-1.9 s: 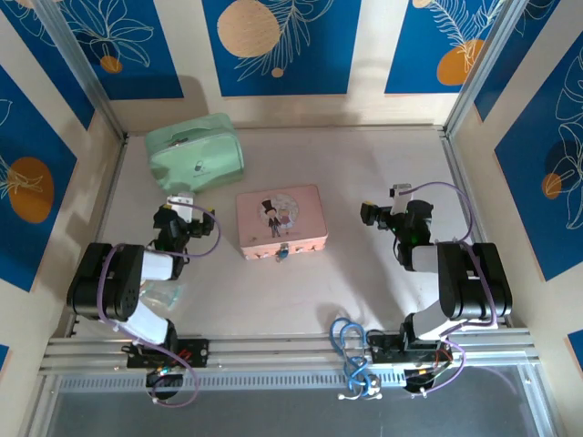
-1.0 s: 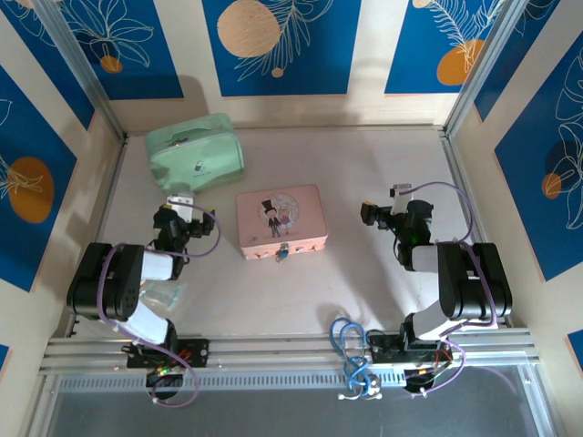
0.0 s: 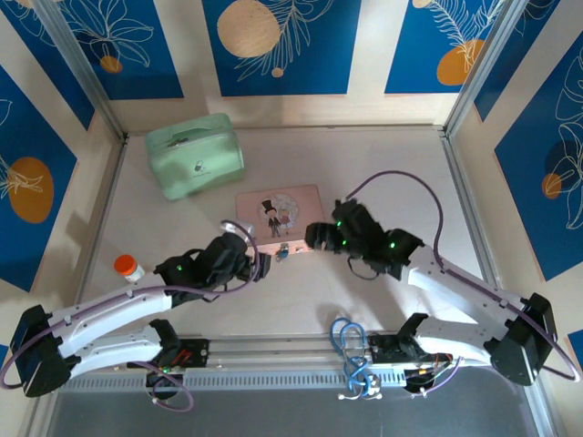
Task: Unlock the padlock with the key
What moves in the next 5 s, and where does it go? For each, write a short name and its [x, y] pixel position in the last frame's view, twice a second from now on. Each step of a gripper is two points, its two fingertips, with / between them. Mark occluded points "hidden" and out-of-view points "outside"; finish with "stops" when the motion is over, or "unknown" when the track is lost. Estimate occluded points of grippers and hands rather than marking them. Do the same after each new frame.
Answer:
pink tin box: [281, 222] [281, 222] [283, 219] [283, 217] [283, 217] [284, 214] [285, 216] [285, 216] [280, 209] stops
robot's left gripper: [237, 248]/[264, 255] [229, 258]/[254, 261] [236, 245]/[257, 246] [238, 239]/[258, 239] [237, 235]/[257, 235] [236, 237]/[256, 237] [236, 242]/[255, 239] [238, 267]/[251, 263] [260, 273]/[270, 269] [275, 259]/[282, 256] [272, 252]/[278, 251]
robot's right gripper: [314, 232]/[342, 234] [287, 264]/[314, 264] [280, 257]/[304, 259] [270, 250]/[292, 250] [273, 245]/[292, 245] [283, 245]/[290, 245] [286, 251]/[293, 251] [287, 251]/[294, 252] [278, 244]/[284, 245] stops

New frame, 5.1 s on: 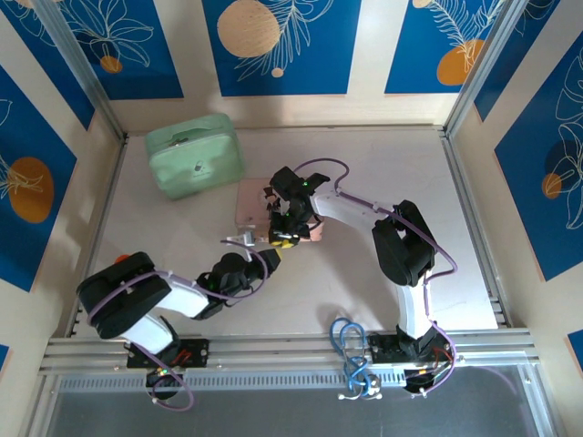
robot's right gripper: [275, 245]/[281, 246] [275, 245]/[280, 245] [271, 244]/[282, 246] [273, 248]/[293, 254] [271, 242]/[289, 246] [275, 241]/[282, 243] [275, 233]/[281, 235] [275, 239]/[281, 241] stops

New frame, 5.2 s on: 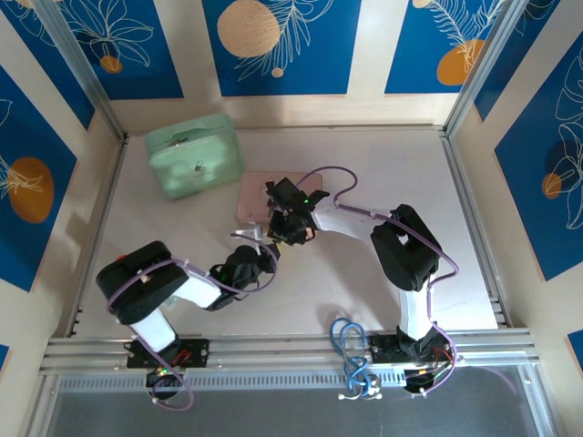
robot's left gripper: [277, 246]/[277, 245] [291, 247]/[291, 248] [292, 252]/[292, 252] [283, 253]/[297, 262] [238, 239]/[263, 238] [250, 215]/[268, 210] [251, 200]/[265, 198] [249, 203]/[262, 200] stops
robot's right gripper: [275, 238]/[281, 240] [288, 239]/[295, 242] [289, 244]/[295, 246] [283, 247]/[289, 249] [270, 240]/[275, 242] [267, 239]/[272, 241] [267, 234]/[272, 236] [269, 237]/[275, 239] [266, 236]/[272, 238] [268, 235]/[276, 237] [287, 242]/[301, 245]

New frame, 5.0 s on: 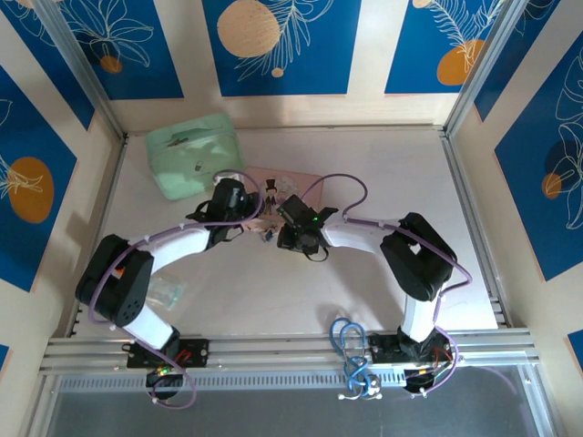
pink tin box: [277, 202] [277, 207] [276, 208] [276, 208] [278, 209] [287, 210] [290, 209] stops
robot's left gripper: [250, 206]/[260, 202] [253, 216]/[264, 213] [252, 216]/[263, 212] [246, 212]/[258, 208] [249, 216]/[260, 212] [246, 217]/[258, 212] [241, 216]/[252, 212] [243, 219]/[254, 215] [234, 249]/[244, 243] [240, 245]/[248, 239] [242, 244]/[250, 239]
robot's right gripper: [286, 242]/[301, 245] [304, 236]/[317, 238] [270, 263]/[283, 264] [275, 245]/[291, 247] [274, 242]/[283, 243] [279, 246]/[284, 247] [291, 250]/[296, 250] [285, 245]/[289, 244] [278, 244]/[290, 242] [280, 240]/[290, 240] [285, 243]/[293, 243]

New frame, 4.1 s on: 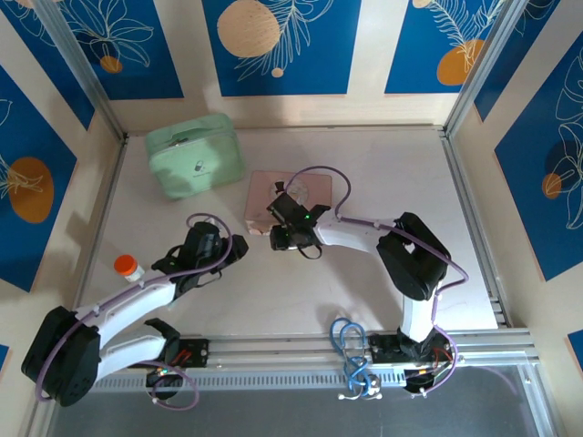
robot's left gripper: [235, 250]/[245, 244] [240, 245]/[249, 240] [243, 240]/[252, 235] [251, 213]/[262, 208] [251, 203]/[262, 200] [250, 207]/[261, 204] [250, 207]/[260, 204] [250, 207]/[260, 204] [250, 209]/[260, 205] [247, 225]/[267, 227] [256, 240]/[273, 238]
robot's right gripper: [279, 242]/[291, 240] [280, 239]/[291, 239] [288, 243]/[293, 243] [291, 243]/[307, 243] [327, 236]/[328, 237] [316, 232]/[317, 232] [301, 239]/[302, 239] [294, 234]/[294, 234] [293, 239]/[295, 239] [304, 226]/[315, 228] [285, 251]/[299, 252]

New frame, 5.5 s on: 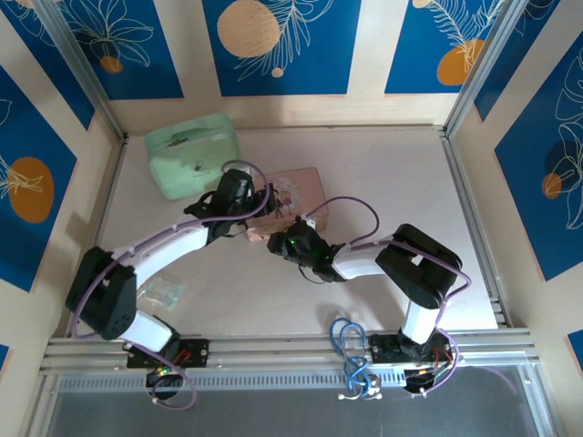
pink tin box: [284, 204] [284, 203] [289, 201] [293, 199] [298, 193] [305, 186] [314, 193] stops
robot's left gripper: [255, 202]/[271, 198] [254, 205]/[268, 201] [254, 205]/[267, 201] [260, 202]/[271, 198] [265, 201]/[276, 197] [268, 200]/[278, 196] [265, 207]/[276, 202] [261, 222]/[273, 218] [299, 243]/[317, 246] [315, 232]/[334, 239] [316, 229]/[329, 233]
robot's right gripper: [275, 240]/[290, 245] [283, 238]/[292, 241] [289, 234]/[290, 234] [298, 238]/[300, 238] [310, 220]/[311, 221] [320, 221]/[320, 221] [328, 227]/[328, 227] [315, 232]/[332, 238] [352, 207]/[364, 216] [360, 217]/[368, 226] [369, 215]/[375, 225]

